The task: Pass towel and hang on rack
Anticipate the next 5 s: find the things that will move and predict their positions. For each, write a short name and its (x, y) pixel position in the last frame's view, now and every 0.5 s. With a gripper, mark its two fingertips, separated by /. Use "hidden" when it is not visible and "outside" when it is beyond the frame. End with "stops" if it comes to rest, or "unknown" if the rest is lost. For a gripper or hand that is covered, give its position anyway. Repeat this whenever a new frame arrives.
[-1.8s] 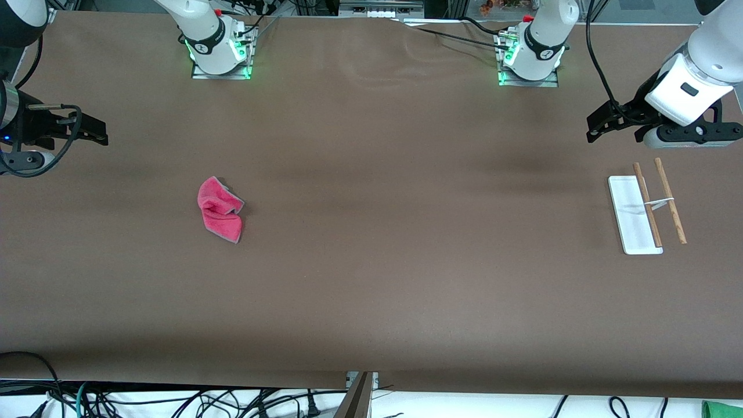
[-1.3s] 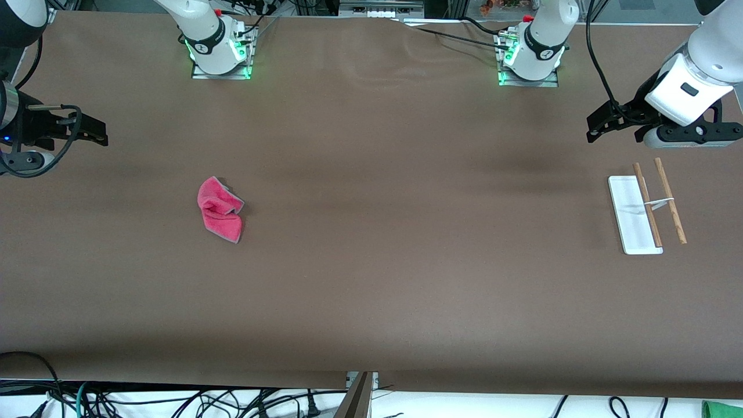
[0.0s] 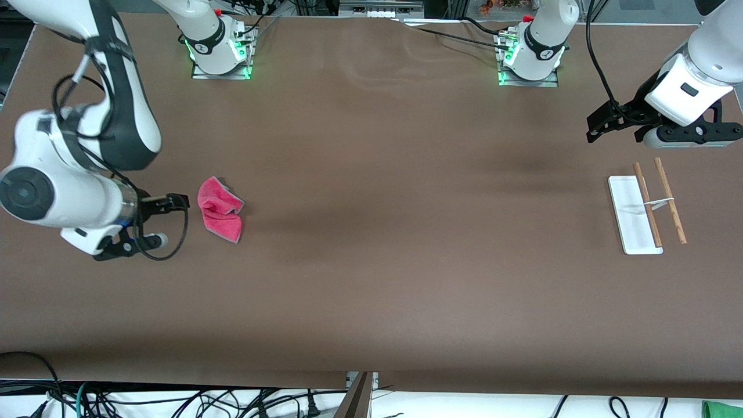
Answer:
robot's right gripper: (144, 215)/(182, 207) (180, 223)/(216, 212) (183, 230)/(218, 218) (195, 246)/(227, 231) (203, 250)/(229, 232) (210, 249)/(234, 231) (215, 248)/(239, 231) (219, 246)/(238, 233) (222, 244)/(238, 232) (234, 236)/(241, 231) (237, 232)/(238, 232)

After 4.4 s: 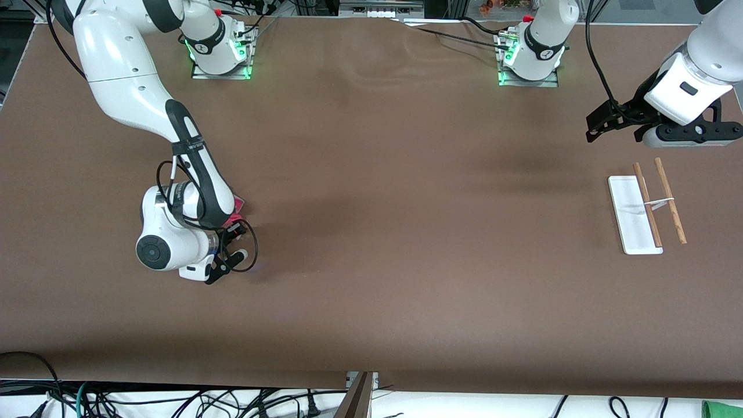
pink towel: (222, 209) (222, 209) (228, 213) (281, 245) (321, 208) (357, 211) (374, 191) (394, 177) (407, 171) stops
robot's left gripper: (589, 138)/(633, 137) (589, 138)/(632, 137) (588, 138)/(632, 137) (588, 138)/(632, 137) (588, 138)/(632, 137) (584, 139)/(627, 138) (557, 161)/(596, 161) (513, 184)/(544, 187) (487, 190)/(510, 197) (460, 197)/(480, 191) (427, 189)/(448, 173)
robot's right gripper: (229, 240)/(241, 230) (237, 233)/(237, 232) (235, 229)/(236, 228) (260, 214)/(260, 213) (315, 186)/(316, 185) (354, 174)/(355, 173) (384, 157)/(385, 157) (405, 146)/(406, 145) (418, 138)/(419, 138) (424, 136)/(424, 135) (425, 137)/(425, 136)

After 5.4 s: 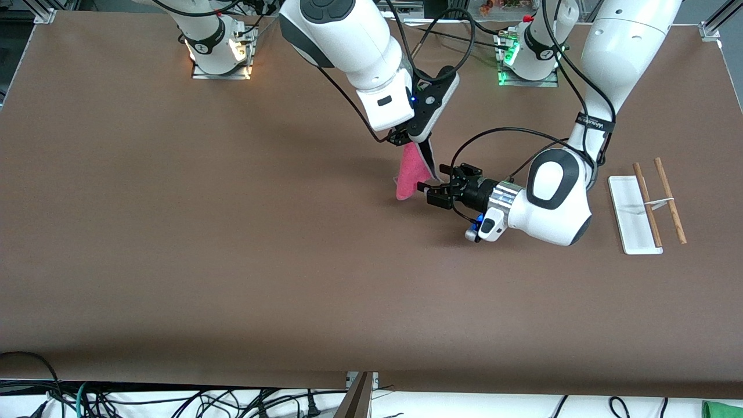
pink towel: (412, 170) (408, 172) (408, 174) (408, 175) (437, 183) (472, 193) (528, 195) (598, 194) (651, 192) (658, 193) (659, 194)
robot's left gripper: (418, 184)/(439, 167) (426, 174)/(446, 158) (422, 162)/(427, 158) (425, 162)/(426, 161) (429, 164)/(430, 164) (470, 166)/(471, 165) (551, 179)/(551, 179) (624, 176)/(625, 176) (680, 180)/(681, 180) (700, 181)/(700, 181) (700, 190)/(700, 190)
robot's right gripper: (425, 137)/(425, 136) (424, 138)/(424, 137) (421, 141)/(422, 141) (420, 143)/(421, 141) (405, 160)/(422, 136) (342, 196)/(373, 164) (188, 233)/(232, 209) (59, 200)/(110, 192) (45, 157)/(96, 152) (58, 143)/(107, 140) (49, 144)/(97, 141)

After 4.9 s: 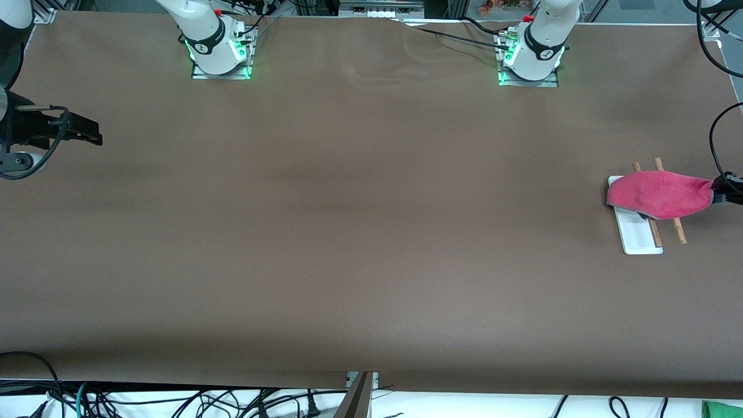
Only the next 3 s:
robot's left gripper: (700, 189)/(700, 190) (698, 190)/(704, 195) (719, 185)/outside (699, 184)/(735, 206) (631, 173)/(674, 189) (600, 156)/(650, 169) (584, 142)/(632, 146)

